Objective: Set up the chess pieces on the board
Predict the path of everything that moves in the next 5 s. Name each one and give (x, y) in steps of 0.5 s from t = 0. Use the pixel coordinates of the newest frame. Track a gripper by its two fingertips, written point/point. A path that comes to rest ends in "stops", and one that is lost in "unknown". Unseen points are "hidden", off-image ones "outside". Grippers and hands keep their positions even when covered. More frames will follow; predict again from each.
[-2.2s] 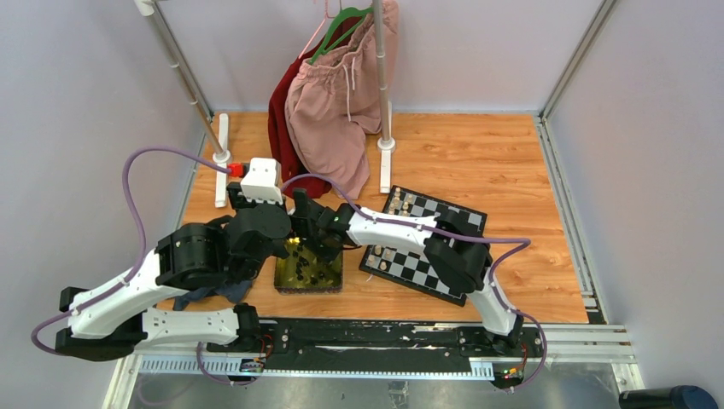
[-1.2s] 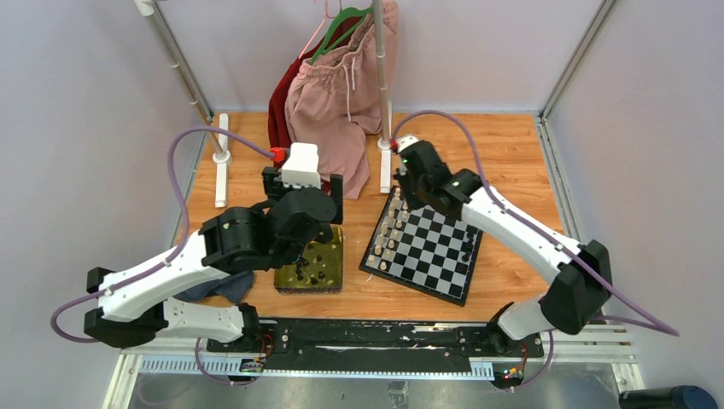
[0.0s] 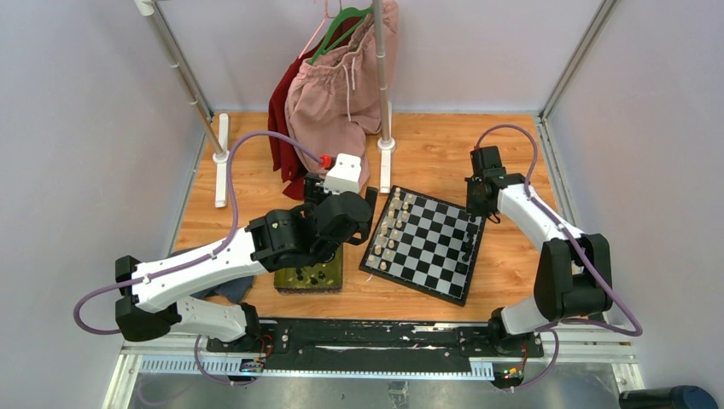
left gripper: (310, 177)/(371, 191) (310, 177)/(370, 191) (310, 177)/(370, 191) (309, 177)/(370, 190) (309, 177)/(370, 190) (309, 177)/(370, 191) (285, 197)/(340, 203) (289, 222)/(332, 234) (302, 251)/(330, 256) (308, 258)/(328, 260) (311, 259)/(327, 261)
right gripper: (472, 214)/(477, 214) (473, 218)/(478, 218) (473, 218)/(478, 218) (473, 218)/(478, 218) (471, 216)/(479, 217) (469, 213)/(481, 215) (457, 199)/(471, 201) (448, 200)/(463, 202) stops

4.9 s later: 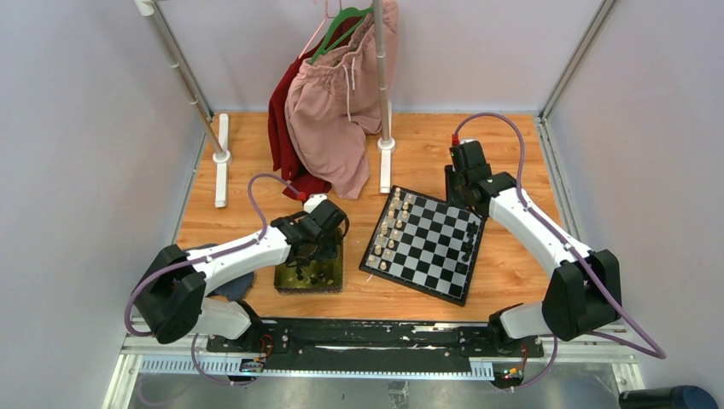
left gripper: (310, 258)/(328, 260) (312, 263)/(325, 265) (314, 263)/(322, 266) (315, 263)/(321, 266) (312, 252)/(319, 254) (336, 229)/(343, 231) (406, 229)/(411, 232) (427, 240)/(433, 243) (431, 245)/(436, 248) (431, 246)/(439, 250) (402, 232)/(412, 237)
right gripper: (449, 202)/(464, 204) (448, 203)/(463, 206) (448, 203)/(463, 206) (448, 204)/(463, 207) (448, 204)/(463, 207) (461, 206)/(476, 208) (492, 216)/(505, 221) (497, 224)/(511, 230) stops

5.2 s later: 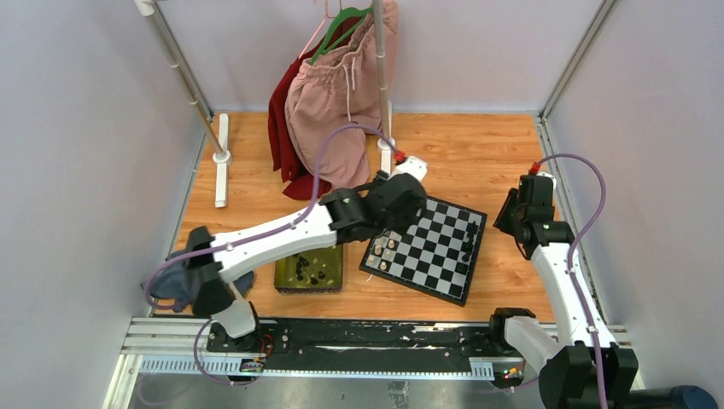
left gripper: (390, 227)/(402, 232) (337, 258)/(349, 262) (323, 263)/(335, 266) (310, 268)/(322, 269) (305, 269)/(318, 270) (304, 269)/(316, 270) stops
right gripper: (496, 225)/(509, 230) (461, 218)/(476, 222) (456, 219)/(471, 222) (451, 219)/(466, 222) stops

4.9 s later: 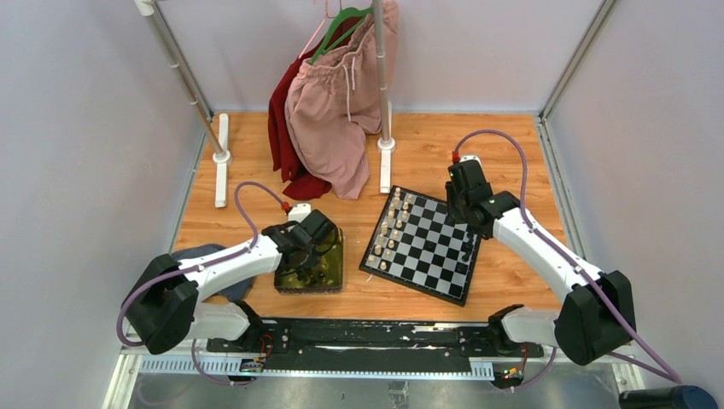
left gripper: (305, 268)/(312, 270) (305, 249)/(312, 251) (358, 232)/(364, 234) (422, 232)/(428, 235) (437, 236)/(442, 240) (438, 236)/(444, 239) (437, 233)/(445, 236) (414, 223)/(424, 227) (346, 215)/(357, 218) (307, 237)/(317, 239) (304, 243)/(315, 245)
right gripper: (449, 218)/(464, 221) (452, 218)/(467, 221) (470, 218)/(484, 223) (493, 224)/(507, 230) (492, 229)/(506, 235) (492, 229)/(506, 235) (493, 229)/(507, 235) (494, 229)/(507, 235) (491, 229)/(505, 234) stops

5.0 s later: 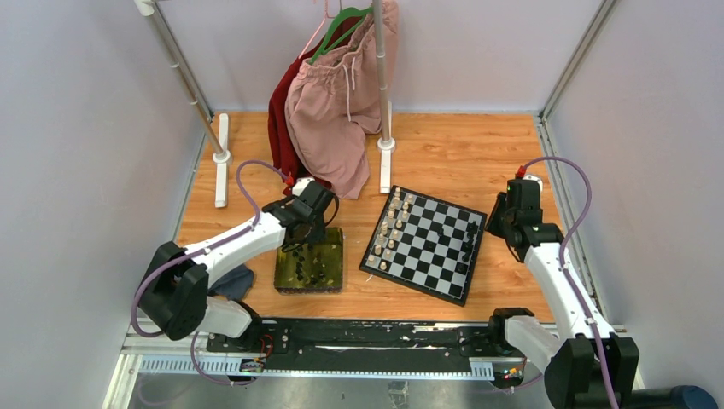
left gripper: (304, 243)/(315, 245) (304, 246)/(313, 249) (303, 246)/(310, 249) (306, 244)/(312, 246) (321, 229)/(328, 232) (370, 212)/(377, 214) (420, 218)/(427, 221) (427, 224)/(433, 227) (432, 231)/(438, 233) (428, 231)/(436, 234) (410, 222)/(421, 225)

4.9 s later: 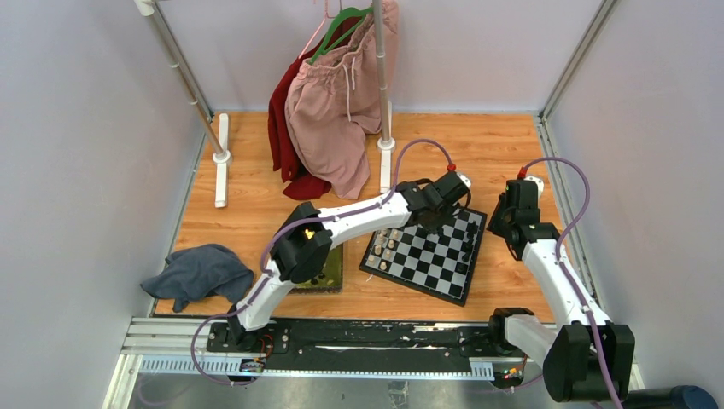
left gripper: (428, 227)/(438, 230) (363, 208)/(374, 212) (340, 221)/(352, 223) (318, 234)/(330, 236) (296, 247)/(308, 248) (295, 249)/(303, 251) (295, 248)/(302, 250) (321, 229)/(328, 231) (364, 228)/(370, 231) (409, 237)/(416, 241) (417, 245)/(424, 248)

